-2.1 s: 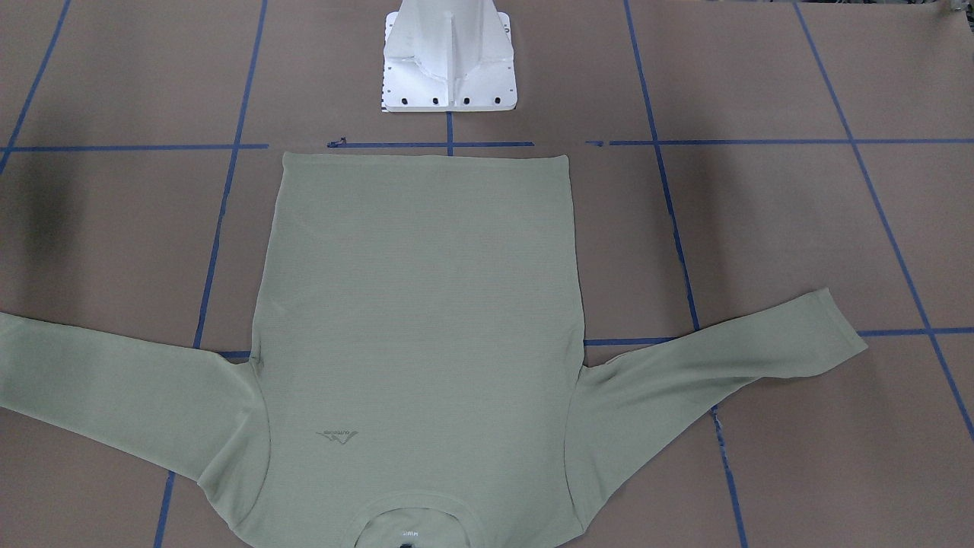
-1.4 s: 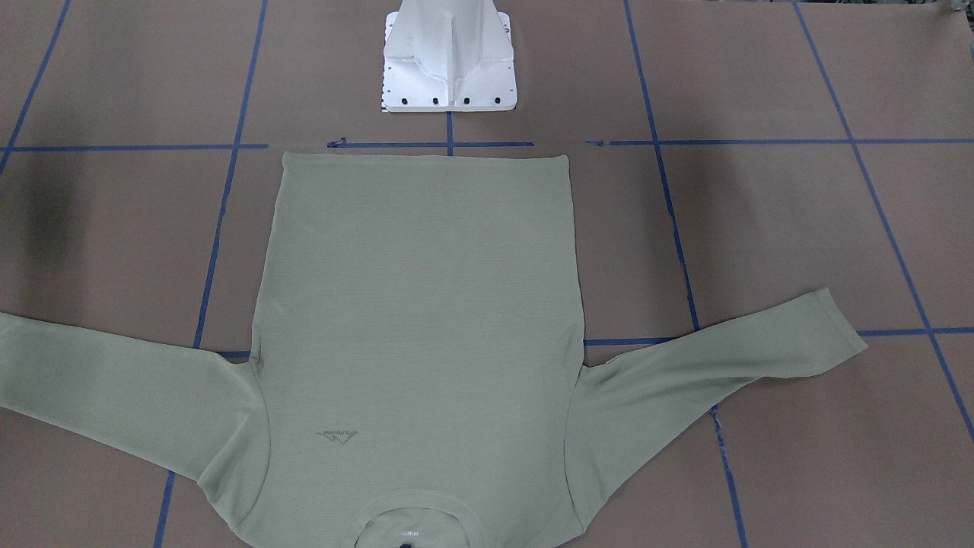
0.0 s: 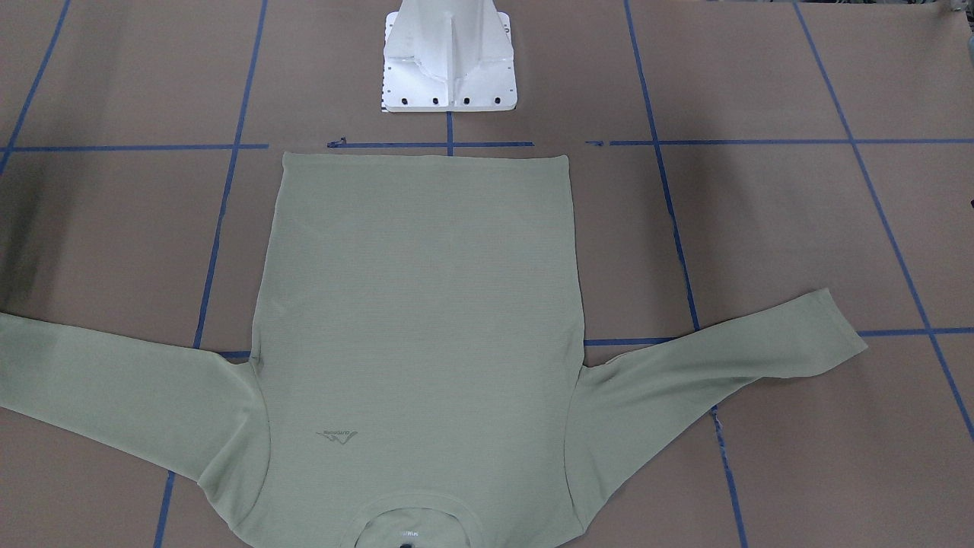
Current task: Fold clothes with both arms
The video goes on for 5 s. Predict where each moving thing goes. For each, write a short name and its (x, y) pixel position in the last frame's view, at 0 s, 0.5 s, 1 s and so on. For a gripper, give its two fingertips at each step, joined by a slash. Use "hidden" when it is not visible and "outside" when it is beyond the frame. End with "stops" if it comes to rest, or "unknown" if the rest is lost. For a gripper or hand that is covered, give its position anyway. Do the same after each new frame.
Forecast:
green long-sleeve shirt: (417, 362) (417, 362) (417, 362) (417, 362) (417, 362) (417, 362) (417, 362) (421, 362) (427, 362) (433, 362) (440, 362)
robot's right gripper: outside outside outside outside outside outside outside outside (109, 373)/(107, 373) (307, 384)/(304, 384) (504, 366)/(501, 365)

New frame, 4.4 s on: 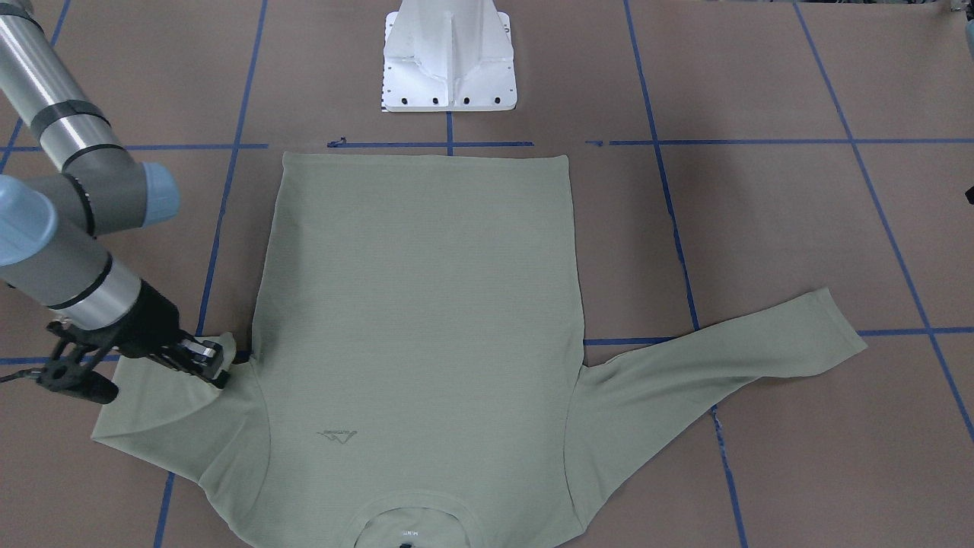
robot's left gripper: outside/(970, 200) outside/(968, 197) outside/(967, 196) outside/(967, 196) outside/(951, 198) (938, 251)/(884, 238) (918, 316)/(869, 308) (887, 332)/(847, 327) (874, 340)/(837, 336) (864, 340)/(832, 337) (843, 341)/(842, 341)
robot's right gripper: (279, 384)/(277, 384) (491, 368)/(488, 367) (556, 362)/(553, 361) (571, 371)/(565, 371) (607, 368)/(551, 358) (511, 361)/(454, 346) (370, 323)/(318, 313) (321, 305)/(272, 296) (315, 305)/(266, 295) stops

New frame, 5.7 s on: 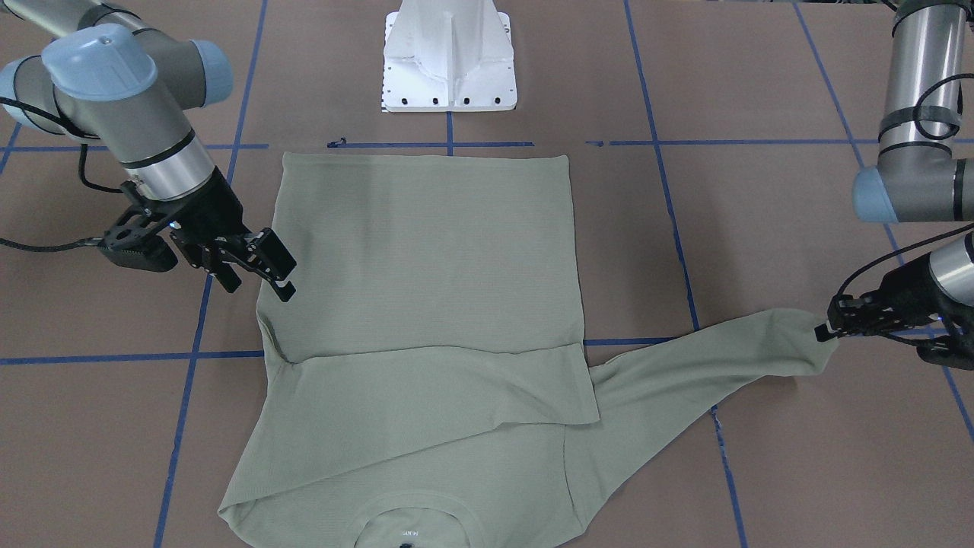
green long-sleeve shirt: (447, 361) (434, 359) (424, 358) stops
robot's left gripper: (779, 329)/(778, 329) (525, 302)/(524, 302) (328, 341)/(326, 341) (278, 337)/(276, 337) (264, 328)/(236, 327) (266, 300)/(205, 294) (380, 298)/(329, 290) (491, 295)/(445, 285) (536, 289)/(494, 279) stops
robot's right gripper: (257, 296)/(206, 290) (146, 290)/(91, 286) (99, 287)/(42, 283) (96, 286)/(39, 283) (96, 284)/(39, 280) (118, 280)/(61, 276) (237, 247)/(190, 239) (323, 196)/(285, 185) (335, 171)/(299, 158) (305, 159)/(277, 142) (302, 164)/(277, 147)

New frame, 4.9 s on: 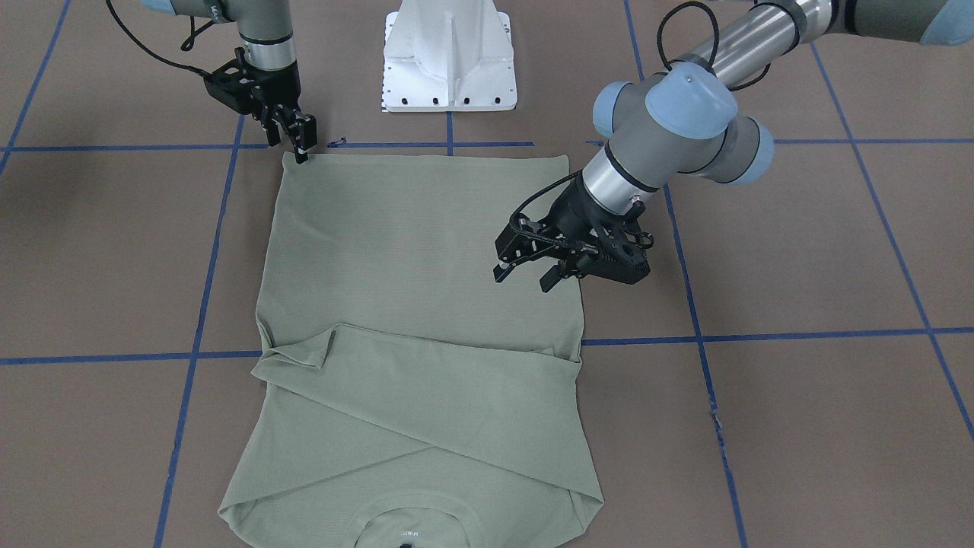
robot's left gripper: (540, 289)/(497, 279) (541, 289)/(498, 279) (541, 289)/(498, 279) (541, 289)/(498, 278) (540, 286)/(498, 278) (542, 223)/(506, 219) (576, 169)/(544, 173) (582, 157)/(554, 164) (577, 158)/(551, 165) (568, 162)/(546, 168) (569, 164)/(549, 169)

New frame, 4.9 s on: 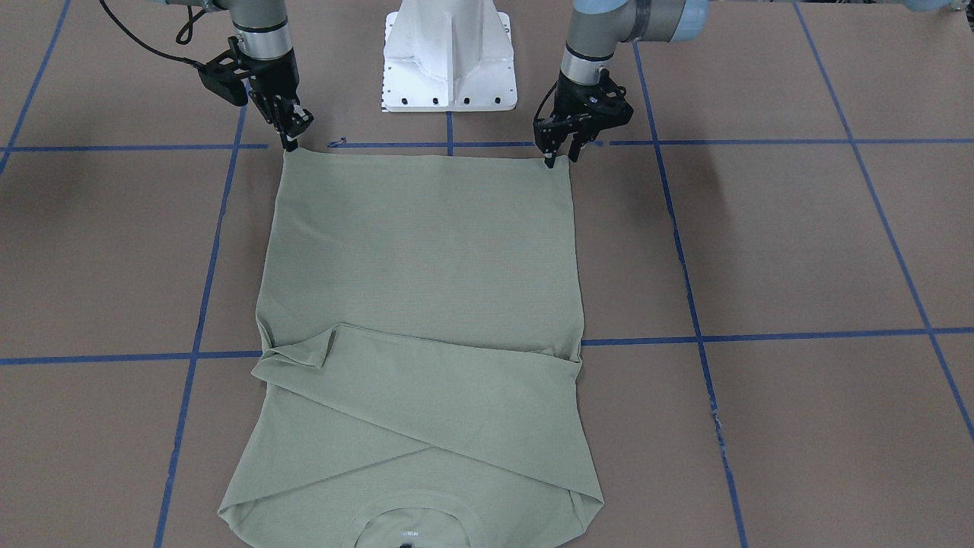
green long-sleeve shirt: (417, 356) (417, 355) (424, 337) (434, 314) (434, 311) (435, 343) (437, 371) (438, 378) stops
robot's left gripper: (570, 163)/(548, 169) (559, 165)/(556, 165) (548, 120)/(548, 120) (534, 72)/(533, 72) (539, 81)/(538, 81) (552, 181)/(551, 181) (598, 311)/(597, 311) (628, 379)/(627, 380) (625, 395)/(623, 395) (623, 396)/(622, 396) (642, 398)/(619, 403)
robot's right gripper: (292, 151)/(291, 151) (293, 151)/(293, 150) (298, 142)/(297, 142) (293, 108)/(293, 108) (287, 115)/(286, 115) (290, 222)/(289, 221) (260, 356)/(259, 355) (260, 435)/(259, 434) (270, 455)/(269, 455) (269, 457)/(266, 455) (289, 456)/(252, 439)

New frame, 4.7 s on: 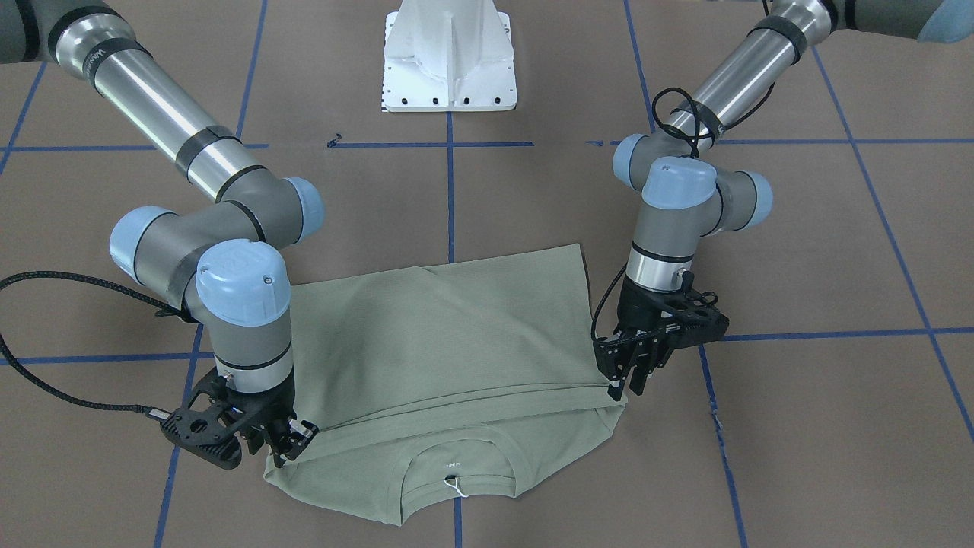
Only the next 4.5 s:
green long-sleeve shirt: (440, 381) (440, 381) (440, 381) (440, 381) (440, 381) (428, 365) (413, 345) (398, 325) (379, 289) (361, 253)
robot's left gripper: (631, 395)/(617, 399) (644, 400)/(619, 404) (641, 395)/(617, 399) (639, 393)/(615, 397) (639, 393)/(615, 397) (639, 393)/(615, 397) (631, 390)/(607, 393) (599, 343)/(572, 343) (553, 284)/(523, 280) (541, 247)/(511, 250)
robot's right gripper: (278, 460)/(261, 451) (278, 419)/(239, 401) (278, 328)/(246, 308) (279, 302)/(250, 283) (280, 305)/(252, 287) (270, 300)/(265, 297) (266, 274)/(265, 273) (271, 171)/(270, 170) (290, 95)/(289, 94) (297, 100)/(280, 90)

